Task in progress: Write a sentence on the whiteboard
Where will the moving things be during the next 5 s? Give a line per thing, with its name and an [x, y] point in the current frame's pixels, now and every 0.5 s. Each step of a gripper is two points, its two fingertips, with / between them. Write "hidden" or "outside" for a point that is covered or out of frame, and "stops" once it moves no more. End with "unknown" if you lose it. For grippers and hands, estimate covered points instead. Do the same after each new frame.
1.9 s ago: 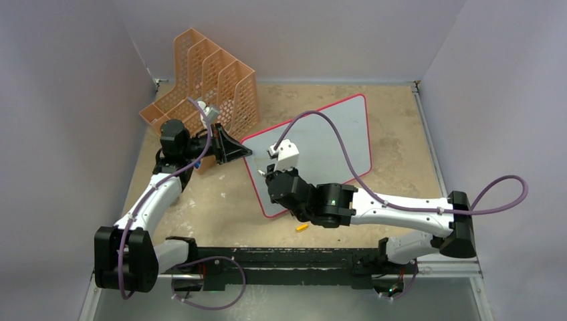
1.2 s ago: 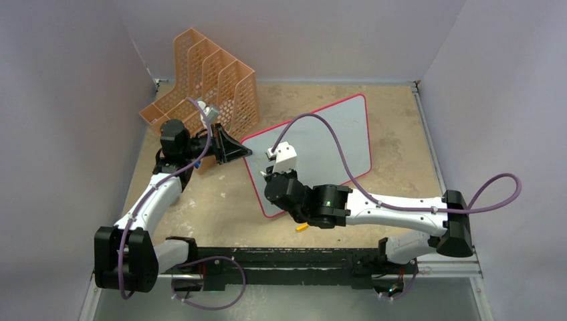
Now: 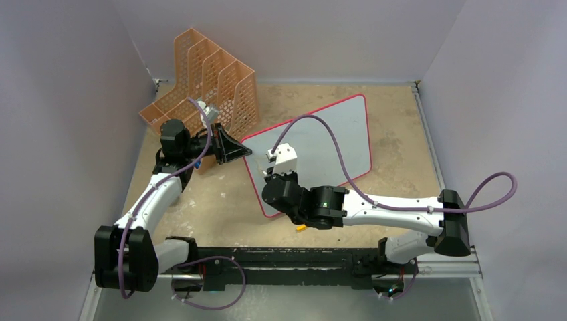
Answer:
white marker pen: [270, 176] [275, 176] [283, 173] [289, 171] [286, 170] [285, 171] [284, 169] [281, 167] [281, 170] [283, 172] [285, 174]
robot's right gripper: [271, 179]/[273, 178] [275, 177]/[278, 177] [283, 175]/[285, 174] [291, 174]/[293, 173] [288, 173]/[290, 172] [287, 174]/[289, 173] [287, 171]/[289, 171] [284, 169]/[286, 169] [282, 173]/[284, 173] [285, 178]/[287, 177] [288, 179]/[290, 178]

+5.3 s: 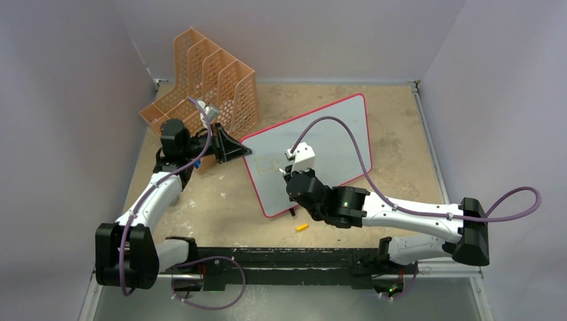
white marker pen: [286, 175] [286, 171] [286, 170] [288, 173] [289, 175] [290, 172] [292, 165] stops
robot's right gripper: [288, 176]/[290, 175] [286, 172]/[289, 171] [287, 173]/[289, 172] [289, 175]/[291, 174] [291, 178]/[293, 177] [292, 175]/[294, 174] [296, 169]/[298, 168] [294, 164]/[296, 163] stops

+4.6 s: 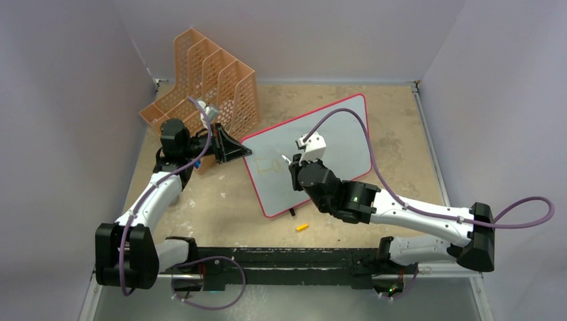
white marker pen: [289, 162] [290, 164] [291, 164] [292, 165] [292, 166] [293, 168] [294, 170] [294, 172] [295, 173] [296, 170] [297, 168]
robot's right gripper: [291, 165]/[293, 164] [291, 166]/[294, 165] [292, 166]/[295, 166] [296, 167]/[298, 166] [295, 168]/[297, 168] [294, 169]/[296, 168] [296, 172]/[298, 171] [296, 177]/[299, 176] [297, 175]/[299, 174] [298, 172]/[300, 171] [298, 170]/[301, 169]

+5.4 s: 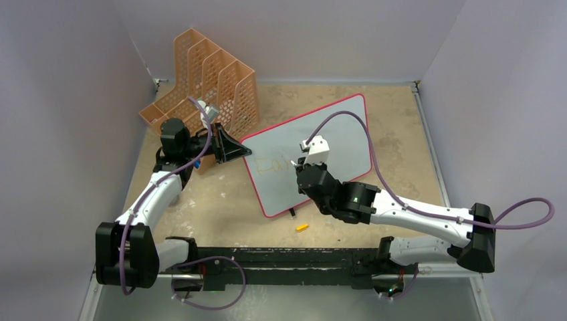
white marker pen: [298, 167] [301, 166] [303, 162] [300, 162] [299, 163] [299, 164] [299, 169] [301, 172] [305, 171] [305, 164] [306, 156]
robot's right gripper: [299, 169]/[301, 169] [301, 168]/[304, 168] [303, 165]/[306, 164] [301, 164]/[303, 164] [300, 165]/[302, 164] [300, 166]/[302, 166] [300, 171]/[302, 170] [302, 175]/[304, 174] [305, 174]/[307, 174] [306, 169]/[309, 168] [307, 158]/[309, 157]

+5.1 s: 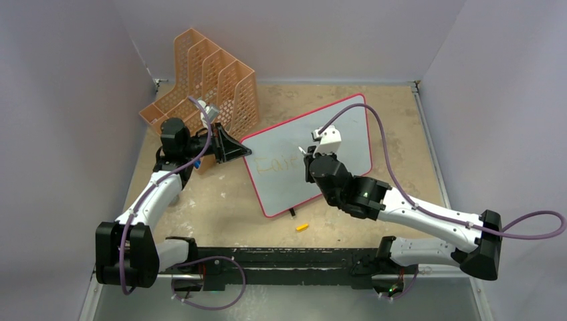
white marker pen: [306, 154] [305, 153] [305, 159] [306, 167] [306, 168] [306, 166] [306, 161] [305, 160] [308, 160] [311, 162] [311, 164]
robot's right gripper: [306, 157]/[309, 156] [305, 155]/[308, 155] [306, 161]/[308, 161] [306, 168]/[308, 168] [306, 169]/[308, 169] [306, 169]/[309, 168] [307, 162]/[310, 162] [306, 162]/[308, 162] [308, 161]/[311, 161] [311, 164]/[313, 163] [312, 168]/[314, 168]

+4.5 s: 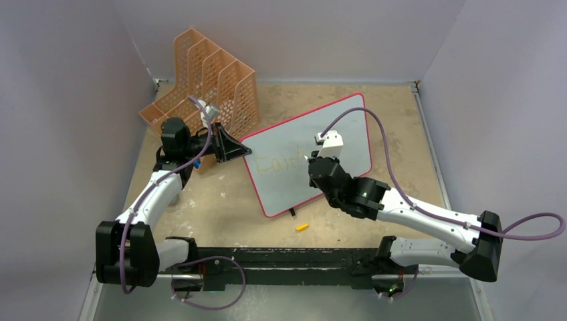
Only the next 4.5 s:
red-framed whiteboard: [309, 154] [309, 154] [309, 154] [306, 154] [299, 152] stops
white marker pen: [311, 162] [311, 164] [312, 167] [314, 160] [324, 153] [321, 147] stops
robot's left gripper: [251, 149]/[251, 150] [251, 149]/[251, 150] [251, 149]/[251, 150] [247, 147]/[248, 148] [240, 144]/[240, 145] stops
robot's right gripper: [311, 164]/[313, 164] [312, 169]/[314, 168] [312, 169]/[314, 168] [314, 162]/[316, 161] [325, 155]/[327, 155] [322, 149]/[324, 149] [318, 146]/[320, 145] [317, 146]/[319, 146] [317, 147]/[319, 147] [320, 150]/[322, 149]

